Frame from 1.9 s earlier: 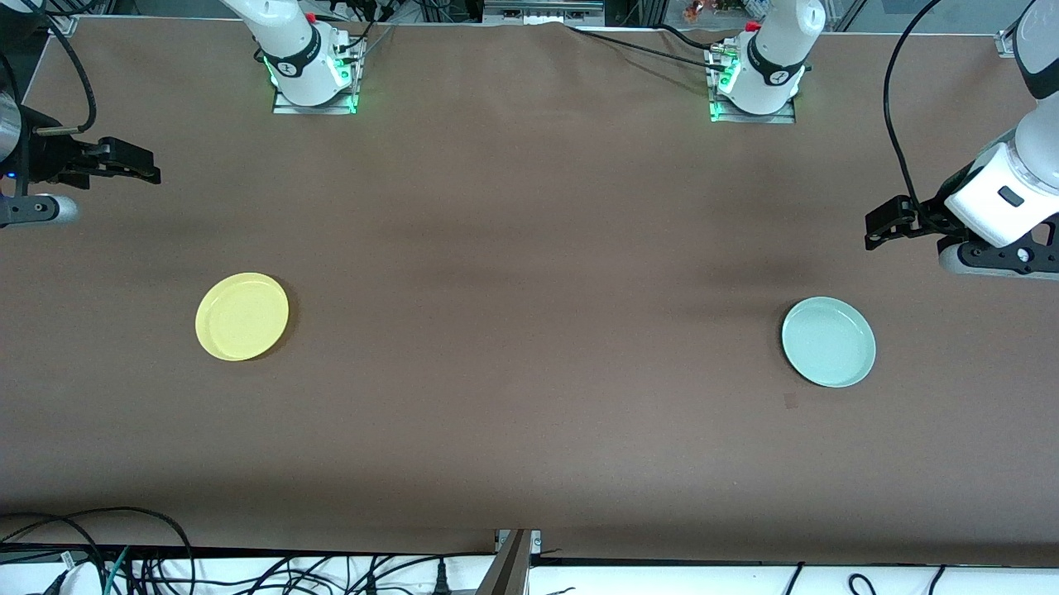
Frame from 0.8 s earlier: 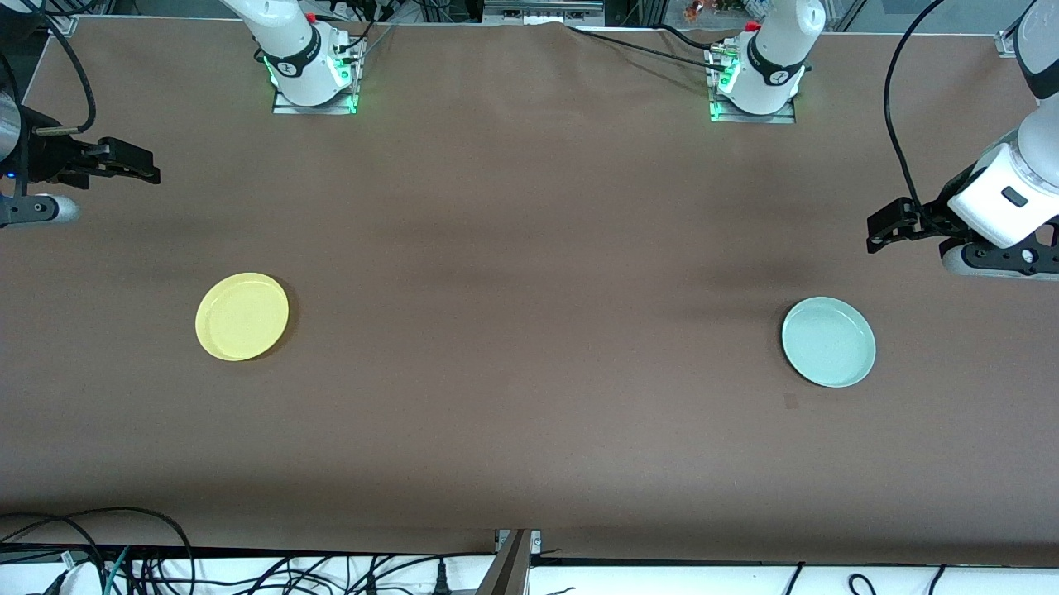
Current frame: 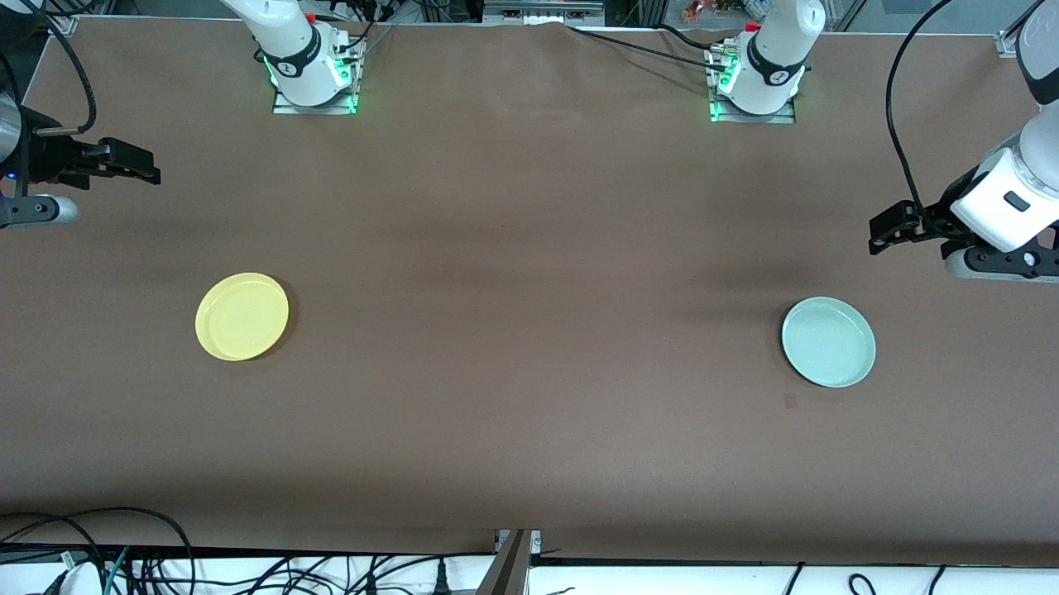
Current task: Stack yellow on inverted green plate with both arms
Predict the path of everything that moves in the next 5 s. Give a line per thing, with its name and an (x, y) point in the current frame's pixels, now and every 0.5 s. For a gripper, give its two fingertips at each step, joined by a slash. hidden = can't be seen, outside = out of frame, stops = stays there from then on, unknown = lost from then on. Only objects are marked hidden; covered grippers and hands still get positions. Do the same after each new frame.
robot's left gripper: (874, 248)/(940, 252) (872, 251)/(938, 255) (870, 254)/(935, 258) (870, 257)/(936, 262) (872, 266)/(938, 270) (876, 270)/(942, 273) (876, 271)/(942, 274) (876, 272)/(941, 275) (875, 273)/(940, 276) (860, 317)/(917, 317) (859, 359)/(907, 355)

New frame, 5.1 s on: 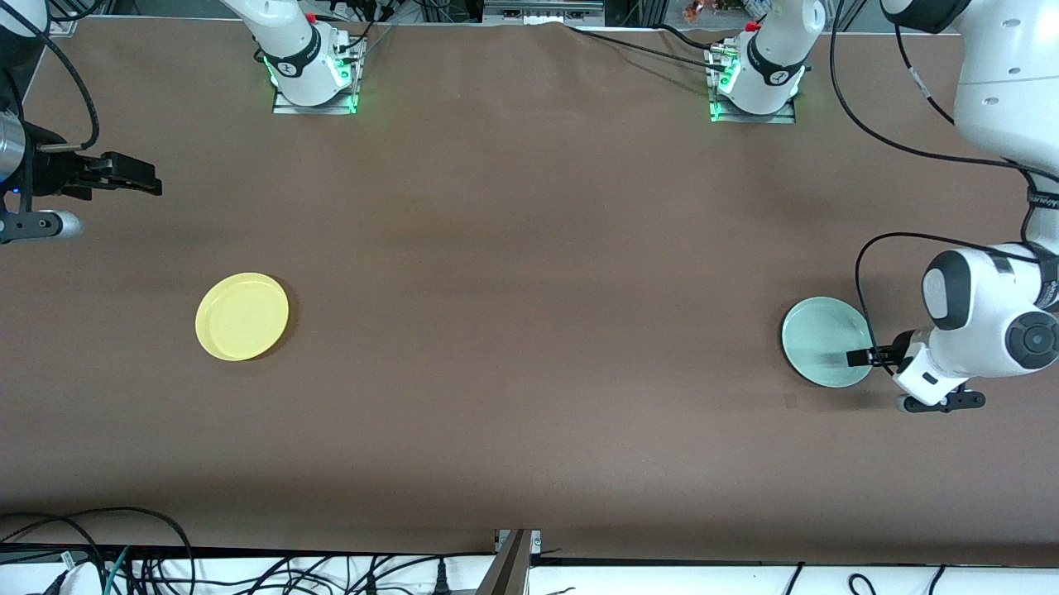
pale green plate: (829, 342) (829, 342) (829, 342) (826, 340) (822, 331) (806, 317) (740, 307) (673, 297) (628, 299) (592, 307) (589, 310)
robot's left gripper: (852, 359)/(899, 355) (850, 358)/(892, 354) (860, 343)/(891, 342) (863, 326)/(866, 326) (870, 328)/(870, 328) (881, 307)/(882, 307) (814, 279)/(815, 279) (693, 266)/(694, 265) (610, 259)/(610, 259) (602, 270)/(602, 269) (602, 274)/(602, 273)
robot's right gripper: (92, 193)/(156, 189) (103, 203)/(165, 200) (88, 205)/(150, 204) (97, 248)/(152, 247) (132, 286)/(179, 286) (154, 294)/(196, 293) (168, 299)/(207, 298) (173, 302)/(212, 300) (185, 306)/(217, 304) (204, 306)/(206, 306) (205, 304)/(205, 304)

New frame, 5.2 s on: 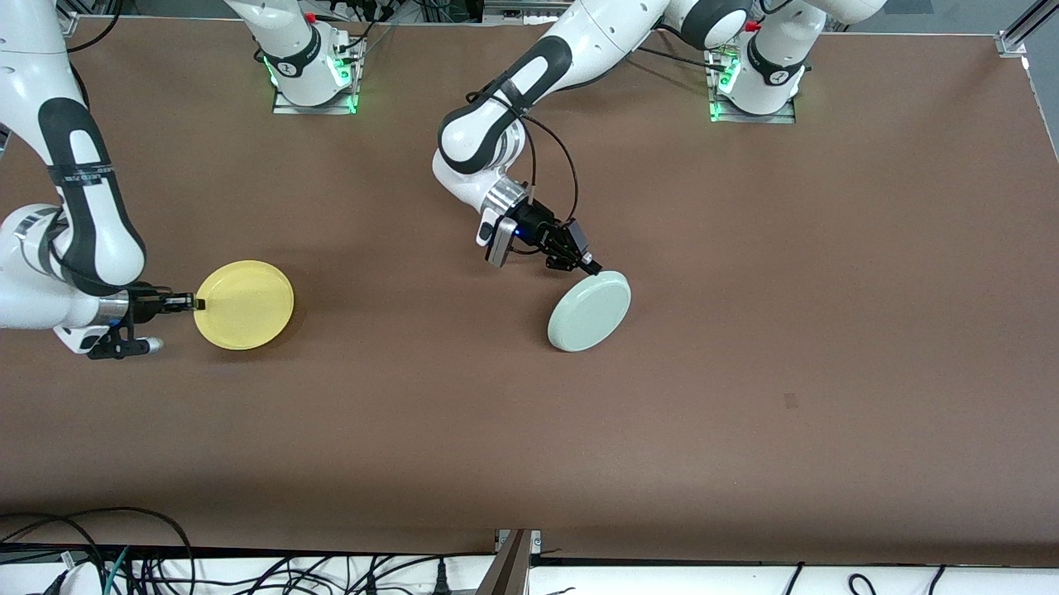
yellow plate: (243, 304) (229, 307) (225, 305) (250, 300) (271, 298) (303, 299) (355, 303) (426, 307) (502, 305) (542, 300) (550, 296)
pale green plate: (589, 311) (581, 303) (571, 297) (564, 299) (559, 304) (556, 311) stops
robot's left gripper: (601, 273)/(602, 272) (590, 272)/(596, 263) (573, 267)/(586, 246) (557, 267)/(580, 247) (535, 275)/(565, 261) (518, 281)/(554, 278) (517, 260)/(558, 261) (573, 283)/(624, 284) (696, 292)/(753, 294) (812, 271)/(873, 273) (855, 240)/(918, 240)
robot's right gripper: (199, 305)/(200, 305) (182, 311)/(183, 310) (172, 311)/(173, 311) (200, 310)/(201, 310) (227, 309)/(228, 309) (253, 309)/(254, 309) (303, 312)/(304, 311) (380, 311)/(381, 311) (459, 302)/(461, 302) (508, 286)/(509, 286) (507, 287)/(509, 287)

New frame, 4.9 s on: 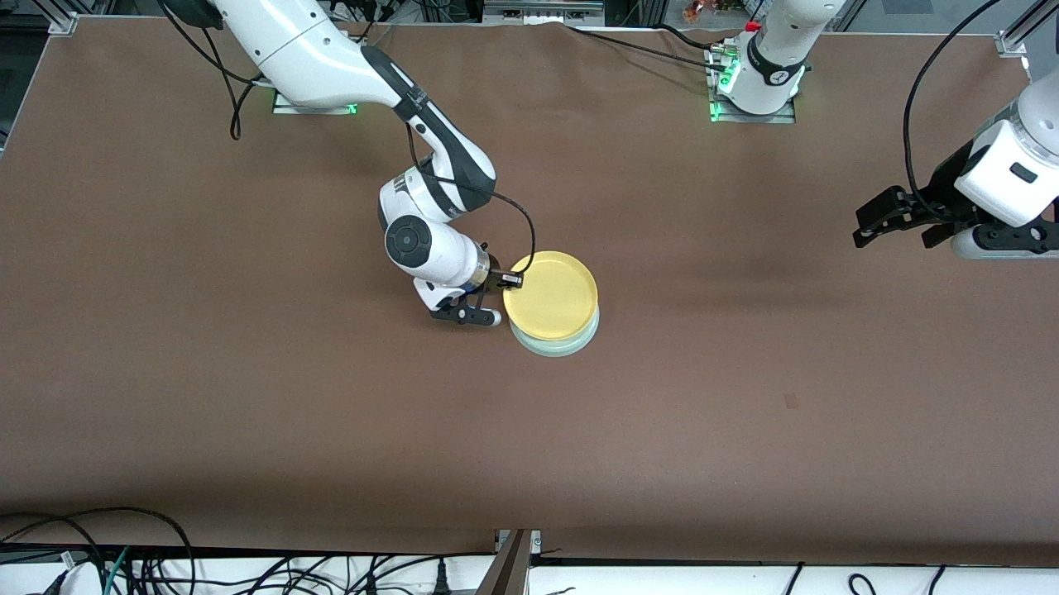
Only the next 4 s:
robot's left gripper: (858, 240)/(921, 240) (844, 236)/(908, 239) (877, 224)/(945, 229) (910, 207)/(981, 211) stops
robot's right gripper: (507, 287)/(508, 287) (511, 290)/(512, 290) (512, 291)/(513, 292) (518, 291)/(519, 292) (515, 296)/(516, 296) (512, 296)/(518, 296) (471, 308)/(509, 311) (358, 323)/(408, 319) (209, 286)/(268, 278)

